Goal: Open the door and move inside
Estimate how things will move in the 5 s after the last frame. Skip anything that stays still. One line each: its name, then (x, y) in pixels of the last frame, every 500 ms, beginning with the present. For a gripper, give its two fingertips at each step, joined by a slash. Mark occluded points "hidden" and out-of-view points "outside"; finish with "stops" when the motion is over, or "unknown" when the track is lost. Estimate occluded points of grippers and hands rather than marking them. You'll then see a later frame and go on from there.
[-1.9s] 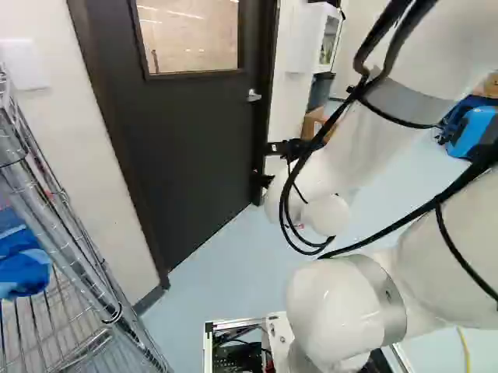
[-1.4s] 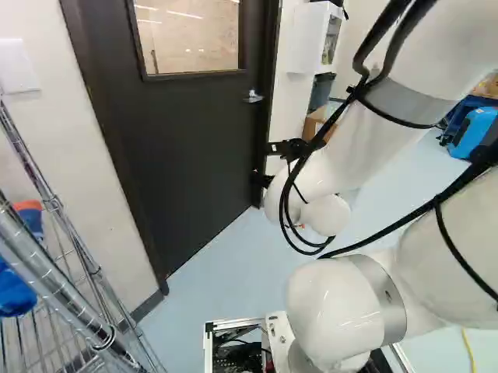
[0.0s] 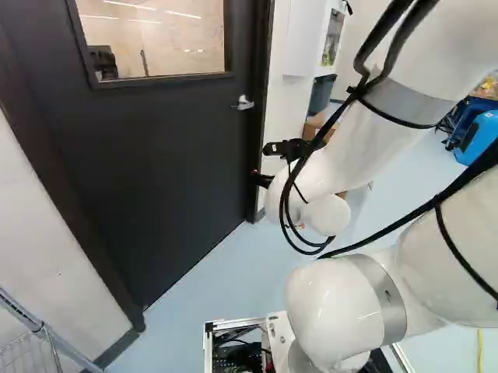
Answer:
dark door with window: (159, 136) (146, 141) (135, 145) (160, 141) (172, 140) stops
robot's right gripper: (255, 170)/(289, 168) (255, 170)/(289, 168) (255, 170)/(289, 168) (255, 170)/(289, 168) (255, 170)/(289, 168) (255, 170)/(289, 168) (255, 168)/(289, 166) (254, 156)/(288, 155) (254, 146)/(288, 145) (254, 134)/(287, 133) (253, 123)/(287, 123)

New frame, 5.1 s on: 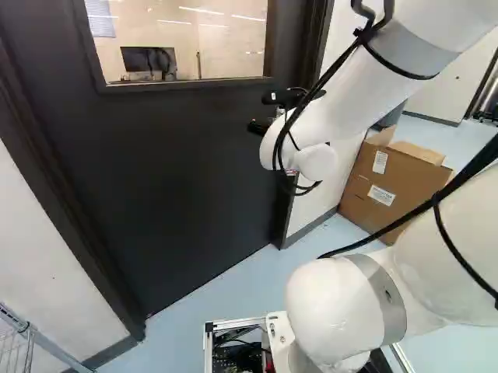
robot's right gripper: (253, 121)/(287, 120) (250, 113)/(284, 111) (249, 109)/(281, 104) (247, 110)/(278, 105) (247, 118)/(277, 113) (246, 127)/(276, 122) (246, 135)/(275, 130) (246, 141)/(274, 137) (249, 144)/(277, 139) (255, 141)/(285, 136) (260, 133)/(291, 128)

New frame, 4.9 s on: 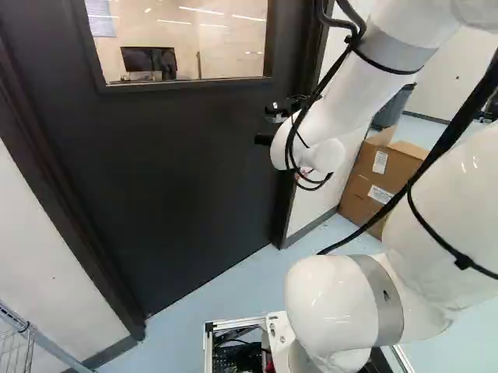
robot's right gripper: (259, 134)/(290, 130) (263, 126)/(295, 121) (259, 120)/(290, 111) (259, 119)/(290, 110) (258, 117)/(288, 108) (255, 121)/(284, 113) (253, 128)/(281, 120) (253, 136)/(280, 128) (253, 138)/(279, 131) (253, 135)/(280, 130) (255, 131)/(282, 130)

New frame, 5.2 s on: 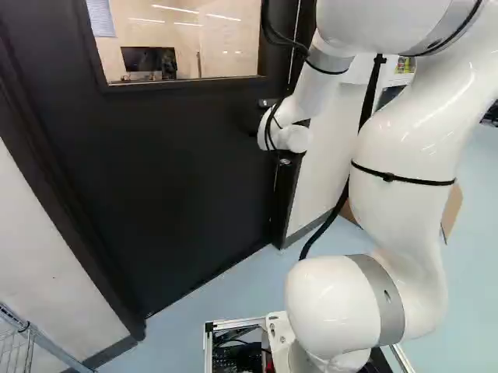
dark door with window: (168, 138) (166, 137) (164, 137) (162, 136) (161, 135) (158, 134) (156, 134) stops
robot's right gripper: (254, 131)/(281, 129) (249, 129)/(276, 128) (246, 128)/(272, 127) (243, 127)/(269, 126) (240, 125)/(266, 126) (235, 124)/(261, 125) (230, 124)/(256, 124) (225, 123)/(251, 123) (225, 124)/(251, 124) (216, 129)/(243, 126) (201, 132)/(227, 125)

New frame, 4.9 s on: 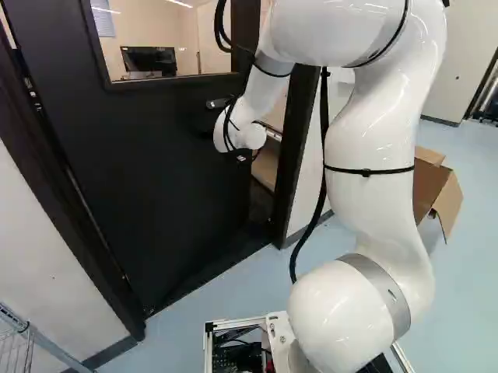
dark door with window: (154, 133) (148, 131) (143, 130) (138, 129) stops
robot's right gripper: (203, 132)/(229, 126) (193, 130)/(218, 124) (184, 129)/(210, 122) (187, 131)/(213, 124) (194, 134)/(220, 127) (203, 137)/(230, 130) (212, 140)/(241, 133) (222, 144)/(252, 137) (233, 147)/(264, 141) (245, 151)/(277, 145) (254, 151)/(286, 146)

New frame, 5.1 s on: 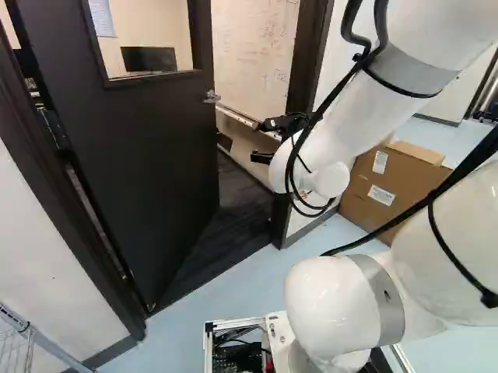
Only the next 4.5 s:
dark door with window: (137, 128) (137, 128) (138, 129) (147, 130) (177, 130) (196, 132) (200, 134) (202, 137) (204, 140) (206, 143)

